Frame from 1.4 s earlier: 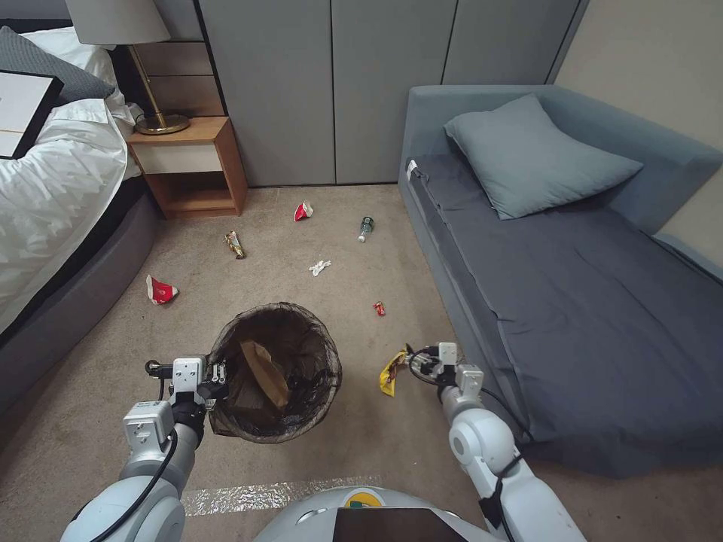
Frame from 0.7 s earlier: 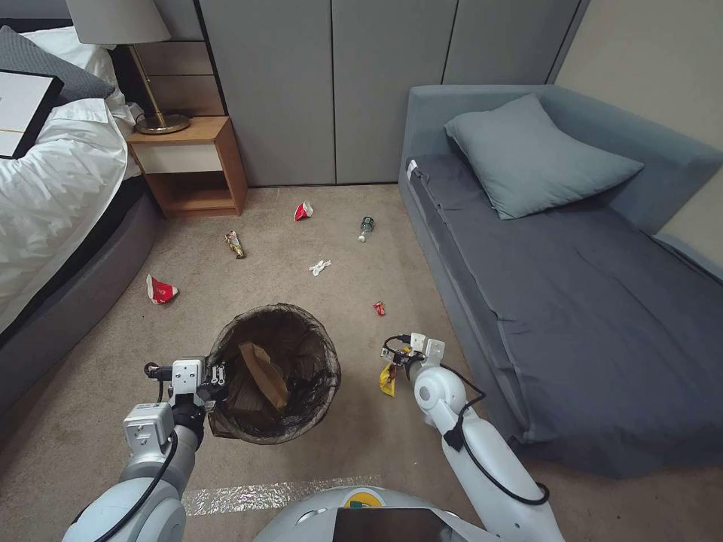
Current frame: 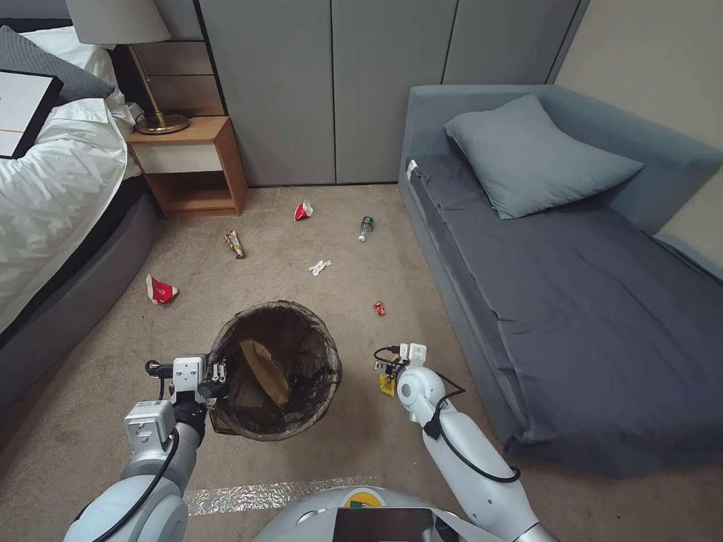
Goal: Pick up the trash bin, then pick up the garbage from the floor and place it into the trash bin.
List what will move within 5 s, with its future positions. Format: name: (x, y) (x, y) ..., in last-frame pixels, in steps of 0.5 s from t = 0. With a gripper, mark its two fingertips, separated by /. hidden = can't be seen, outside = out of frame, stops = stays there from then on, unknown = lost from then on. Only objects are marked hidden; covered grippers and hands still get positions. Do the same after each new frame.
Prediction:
yellow snack wrapper: (392, 374) (394, 370) (396, 366) (397, 363) (397, 360) (401, 346) (415, 293) (393, 262) (336, 275) (306, 302) (281, 332)
robot's right gripper: (411, 370)/(379, 363) (407, 370)/(375, 365) (401, 372)/(369, 369) (397, 373)/(375, 370) (389, 371)/(384, 370) (389, 365)/(389, 365) (409, 302)/(409, 302) (386, 280)/(386, 280) (330, 300)/(330, 301) (288, 347)/(288, 347) (291, 350)/(282, 357)

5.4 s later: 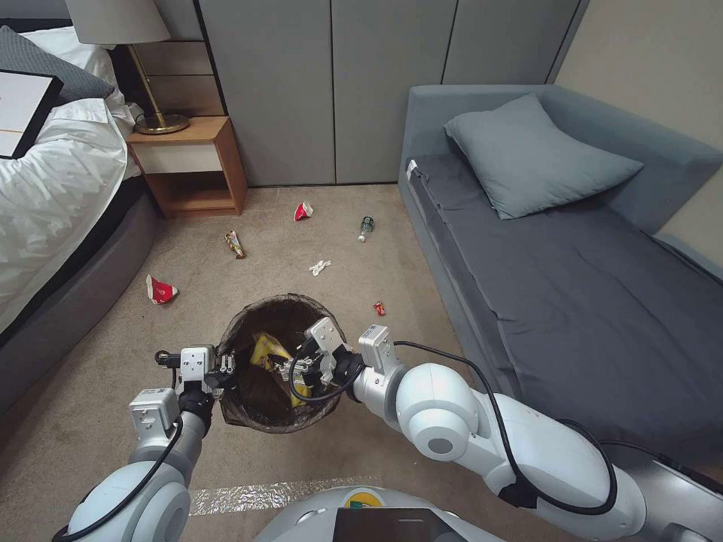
yellow snack wrapper: (280, 366) (275, 373) (271, 368) (263, 368) (263, 371) (264, 370) stops
small red wrapper: (380, 308) (380, 308) (380, 308) (380, 308) (380, 309) (382, 320) (382, 329) (384, 340) (386, 354) (386, 367) (386, 378)
robot's right gripper: (298, 338)/(272, 359) (336, 285)/(293, 307) (431, 261)/(385, 273) (487, 291)/(436, 294) (500, 305)/(448, 306) (495, 305)/(443, 305) (491, 308)/(440, 308) (490, 308)/(439, 308) (487, 309)/(436, 309) (483, 309)/(433, 310) (481, 311)/(431, 313)

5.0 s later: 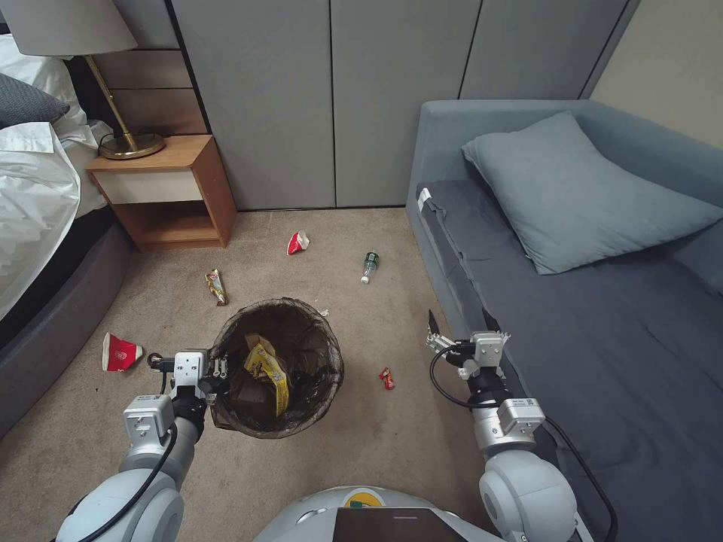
trash bin with black liner: (278, 368) (277, 371) (276, 374) (276, 379) (276, 383) (276, 384) (276, 383) (275, 381) (275, 379) (275, 376) (277, 372)
yellow snack wrapper: (268, 375) (267, 378) (265, 381) (265, 386) (265, 390) (265, 391) (265, 390) (265, 387) (283, 382) (290, 384) (290, 382)
brown paper bag: (268, 367) (267, 370) (267, 373) (265, 378) (265, 382) (265, 383) (265, 382) (265, 380) (276, 376) (282, 372) (282, 369)
robot's left gripper: (225, 340)/(228, 340) (226, 343)/(228, 343) (225, 345)/(228, 345) (225, 350)/(228, 350) (225, 355)/(227, 354) (225, 355)/(228, 355) (225, 355)/(228, 355) (224, 353)/(226, 353) (224, 351)/(226, 351) (224, 349)/(227, 348) (225, 345)/(228, 345)
robot's right gripper: (481, 311)/(431, 313) (458, 335)/(415, 342) (432, 349)/(393, 359) (419, 364)/(383, 377) (412, 385)/(378, 398) (406, 386)/(374, 398) (405, 378)/(373, 389) (404, 372)/(373, 382) stops

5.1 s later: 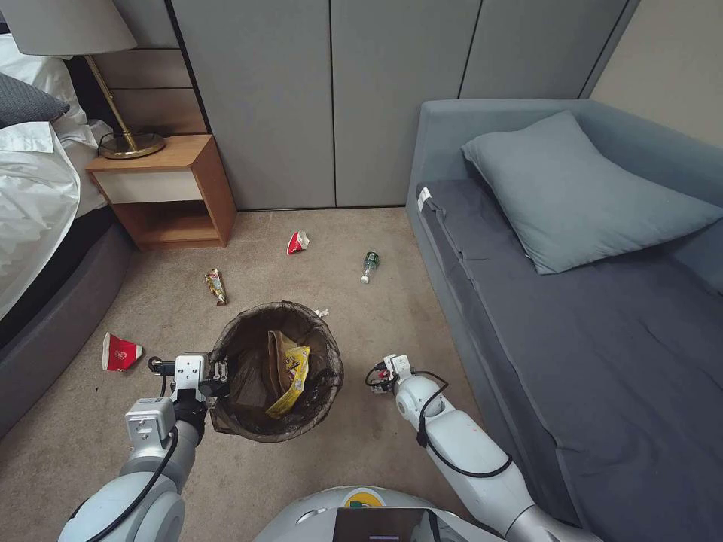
small red wrapper: (386, 378) (386, 378) (386, 378) (385, 378) (384, 378) hidden hidden hidden (346, 292) (317, 325) (288, 358)
robot's right gripper: (402, 372)/(372, 382) (402, 376)/(373, 387) (399, 376)/(374, 386) (393, 380)/(377, 386) (388, 382)/(382, 384) (390, 381)/(390, 381) (397, 329)/(397, 329) (396, 282)/(396, 282) (340, 294)/(340, 294) (290, 353)/(290, 353) (289, 350)/(278, 363)

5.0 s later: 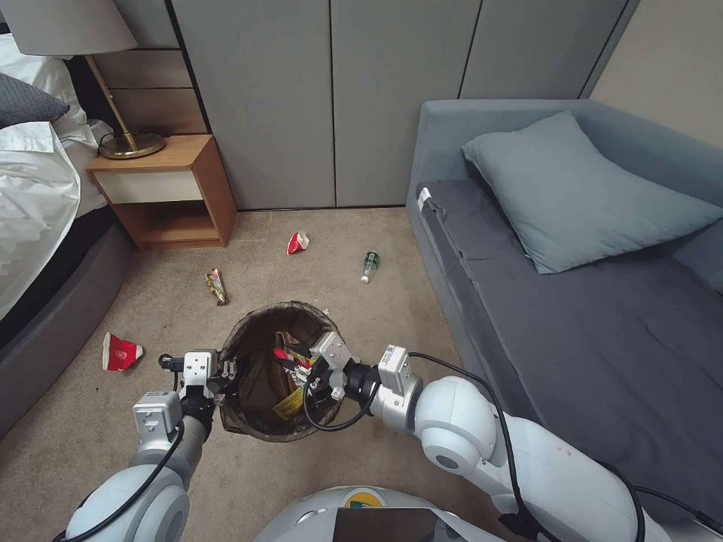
small red wrapper: (288, 358) (282, 412) (281, 413) (278, 414) stops
robot's right gripper: (289, 350)/(278, 363) (302, 331)/(270, 367) (353, 277)/(311, 307) (455, 270)/(406, 279) (488, 302)/(436, 306) (487, 304)/(435, 306) (486, 306)/(435, 308) (484, 307)/(433, 309) stops

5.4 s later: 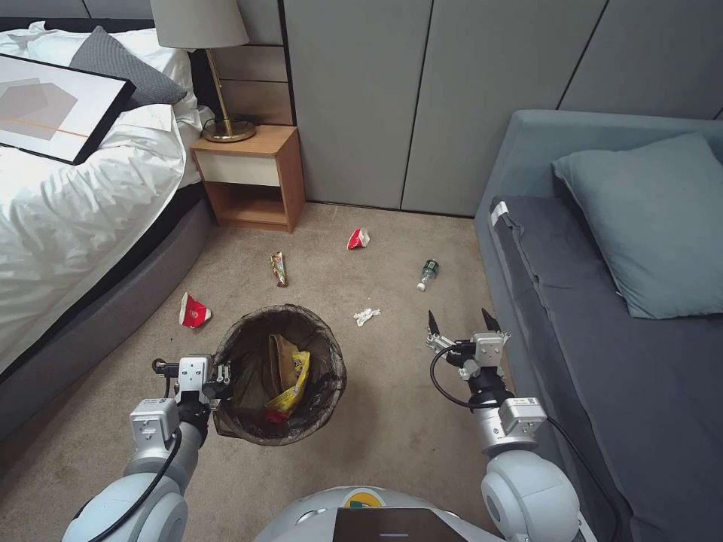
small red wrapper: (275, 416) (275, 416) (275, 416) (275, 416) (275, 416) (274, 416) (273, 418) (270, 424) stops
robot's left gripper: (228, 347)/(231, 347) (229, 348)/(231, 348) (228, 347)/(231, 347) (228, 347)/(231, 347) (228, 347)/(230, 347) (228, 347)/(230, 347) (225, 349)/(228, 349) (222, 353)/(225, 353) (223, 361)/(226, 361) (226, 360)/(228, 360) (228, 356)/(231, 356)
robot's right gripper: (481, 312)/(431, 313) (481, 311)/(431, 313) (478, 310)/(428, 313) (478, 310)/(427, 313) (477, 310)/(427, 313) (476, 311)/(426, 314) (473, 310)/(425, 315) (457, 309)/(419, 328) (426, 340)/(399, 366) (418, 362)/(394, 387) (400, 370)/(376, 393)

